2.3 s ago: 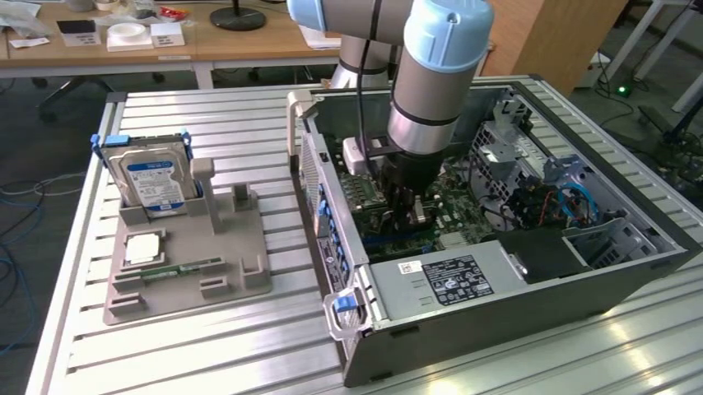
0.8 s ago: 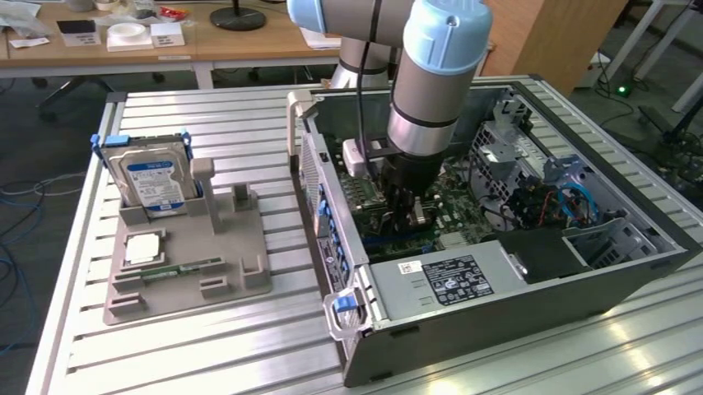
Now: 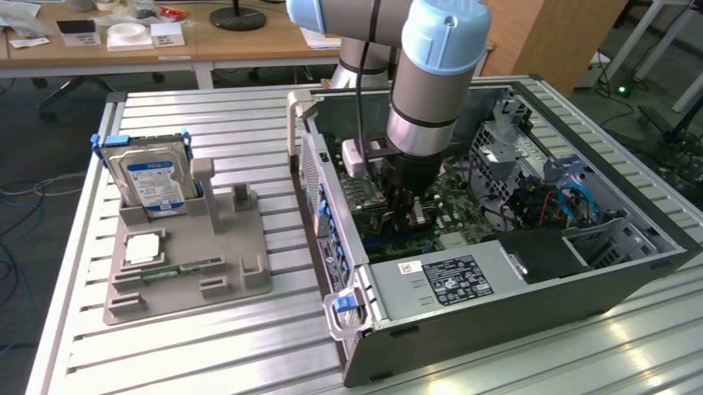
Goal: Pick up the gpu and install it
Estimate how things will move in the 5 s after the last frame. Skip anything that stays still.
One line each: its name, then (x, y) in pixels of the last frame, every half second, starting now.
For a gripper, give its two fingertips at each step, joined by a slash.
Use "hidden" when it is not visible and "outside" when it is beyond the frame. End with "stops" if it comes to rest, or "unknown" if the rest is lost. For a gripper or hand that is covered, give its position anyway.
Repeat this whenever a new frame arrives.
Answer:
gripper: (390, 225)/(394, 234) (390, 225)/(394, 234) (390, 225)/(393, 234) (390, 226)/(393, 235) (390, 226)/(393, 235) (390, 223)/(394, 233) (392, 215)/(398, 228) (395, 209)/(400, 221) (397, 203)/(403, 216) (398, 203)/(403, 214) (400, 208)/(401, 209)

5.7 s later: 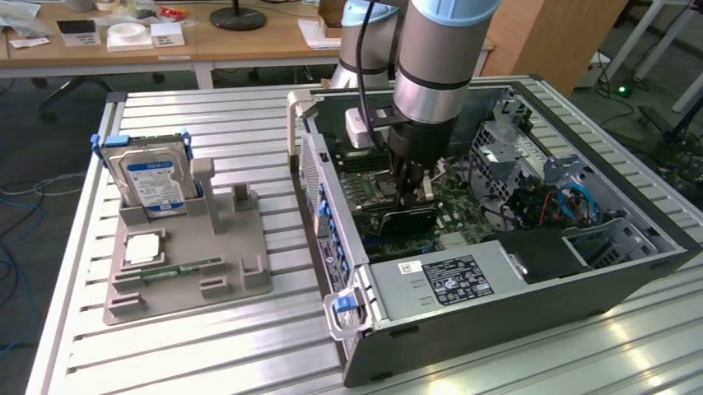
gripper: (400, 209)/(400, 209) (400, 209)/(400, 209) (400, 209)/(400, 209) (399, 209)/(399, 209) (395, 209)/(395, 209) (392, 209)/(392, 209) (391, 206)/(391, 206) stops

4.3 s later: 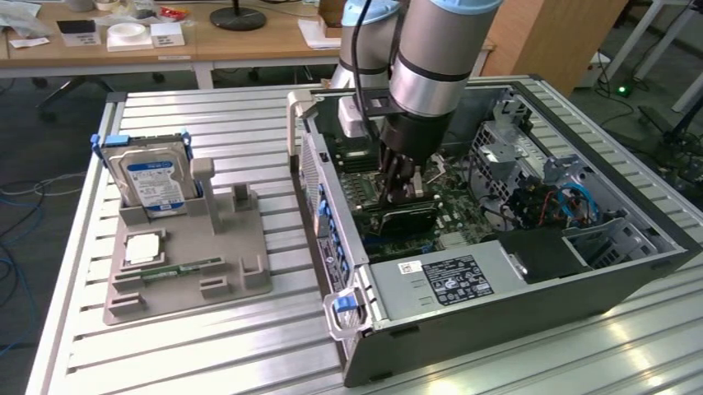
gripper: (386, 206)/(386, 206) (387, 205)/(387, 205) (383, 205)/(383, 205) (376, 205)/(376, 205) (371, 205)/(371, 206) (368, 205)/(368, 205) (365, 203)/(365, 203) (359, 202)/(359, 202) (354, 201)/(354, 201) (349, 202)/(349, 202) (347, 202)/(347, 202)

